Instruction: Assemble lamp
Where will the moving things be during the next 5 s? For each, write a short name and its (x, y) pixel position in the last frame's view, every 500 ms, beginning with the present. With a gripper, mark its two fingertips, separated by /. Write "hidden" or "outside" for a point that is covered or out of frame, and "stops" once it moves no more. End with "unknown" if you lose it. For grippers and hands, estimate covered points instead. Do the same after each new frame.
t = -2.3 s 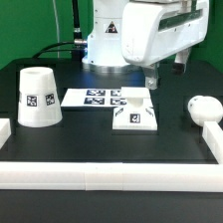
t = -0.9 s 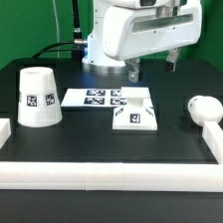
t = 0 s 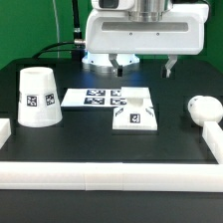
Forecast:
white square lamp base: (135, 111) (135, 111) (135, 111) (134, 111) (134, 111) (137, 118) (143, 130) (164, 145) (182, 151) (192, 152) (194, 153)
gripper: (122, 76)/(160, 76) (120, 84)/(157, 85) (117, 94)/(154, 94) (118, 95)/(147, 95) (119, 95)/(147, 95) (121, 99)/(150, 99) (127, 111)/(158, 110) (143, 125)/(177, 123) (164, 133)/(201, 132) (177, 134)/(214, 133) (173, 134)/(219, 131)

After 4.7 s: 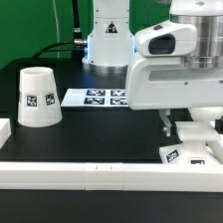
gripper: (177, 134)/(214, 133) (174, 122)/(220, 120) (198, 98)/outside (211, 96)/outside (195, 102)/outside (184, 102)/(221, 100) (193, 98)/outside (191, 101)/outside (196, 102)/outside (191, 102)/outside (189, 111)/outside

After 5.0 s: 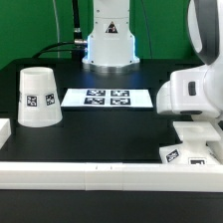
white lamp bulb: (206, 110) hidden hidden (201, 97) (202, 76) (200, 77) (197, 78) (194, 75) (195, 67) (200, 63) (198, 69)
gripper: (189, 111)/outside (187, 117)/(221, 117) (187, 117)/(217, 117) (184, 98)/(216, 96) (184, 83)/(218, 79) (182, 84)/(217, 79) (178, 83)/(216, 78) (176, 79)/(215, 74) (174, 72)/(214, 67) (184, 61)/outside (181, 66)/(221, 62)

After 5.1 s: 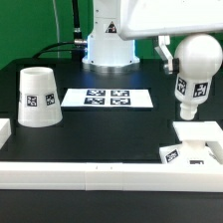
white lamp bulb: (196, 72) (197, 74) (205, 86) (207, 95) (206, 96) (206, 99) (208, 102) stops
gripper: (179, 69)/(220, 65) (179, 75)/(221, 70) (188, 85)/outside (189, 93)/outside (190, 95)/outside (186, 95)/outside (184, 88)/outside (181, 69)/outside (176, 74)/outside (176, 75)/outside (181, 83)/outside

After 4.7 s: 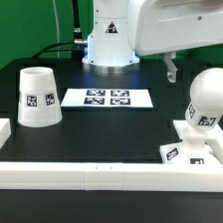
white square lamp base: (194, 151) (194, 151) (194, 151) (194, 151) (194, 152) (194, 152) (193, 149) (193, 147) (193, 146) (194, 146) (196, 148)
white lamp bulb: (208, 102) (208, 102) (208, 102) (208, 102) (208, 100) (207, 101) (204, 94) (203, 91) (203, 91) (203, 92) (198, 92)
gripper: (180, 79)/outside (179, 83)/outside (180, 86)/outside (185, 100)/outside (190, 97)/outside (189, 98)/outside (185, 84)/outside (182, 86)/outside (186, 86)/outside (184, 87)/outside (175, 87)/(220, 84)

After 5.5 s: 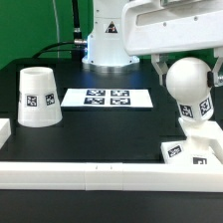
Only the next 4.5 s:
white square lamp base: (197, 150) (198, 149) (198, 149) (199, 148) (200, 147) (200, 146) (199, 148) (195, 152) stops
white lamp bulb: (192, 92) (194, 91) (197, 91) (200, 90) (205, 89) (207, 89) (206, 91) (203, 95) (201, 96) (200, 97)
gripper: (171, 86)/(211, 85) (173, 86)/(212, 85) (177, 86)/(216, 86) (179, 86)/(219, 85) (192, 84)/outside (191, 85)/outside (192, 85)/outside (196, 87)/outside (190, 90)/(221, 93) (183, 90)/outside

